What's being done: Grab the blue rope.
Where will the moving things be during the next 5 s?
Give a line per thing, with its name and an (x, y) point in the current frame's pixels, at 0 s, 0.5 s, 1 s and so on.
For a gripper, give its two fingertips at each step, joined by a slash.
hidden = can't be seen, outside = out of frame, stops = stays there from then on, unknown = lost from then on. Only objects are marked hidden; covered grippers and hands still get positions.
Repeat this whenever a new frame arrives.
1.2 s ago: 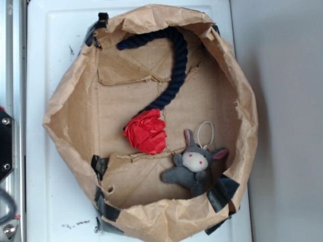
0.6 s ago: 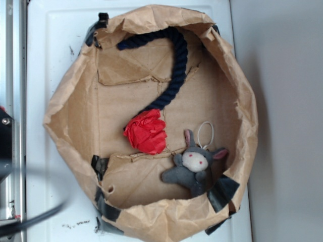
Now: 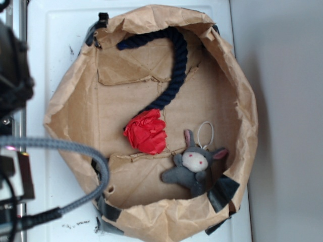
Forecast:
dark blue rope: (173, 74) (173, 74) (173, 74) (173, 74) (173, 74) (173, 74) (173, 76) (175, 82) (177, 85) (171, 87) (165, 90)
red crumpled paper: (146, 131) (146, 131) (146, 131) (147, 131) (147, 131) (147, 131) (142, 129) (128, 124) (120, 122) (118, 123) (115, 126)
black robot gripper: outside (136, 149)/(117, 89) (184, 97)/(160, 45) (188, 89)/(162, 42) (187, 90)/(161, 44) (182, 103)/(158, 56) (186, 104)/(165, 67) (188, 103)/(176, 81) (188, 102)/(181, 87) (181, 103)/(174, 89) (175, 105)/(168, 92)

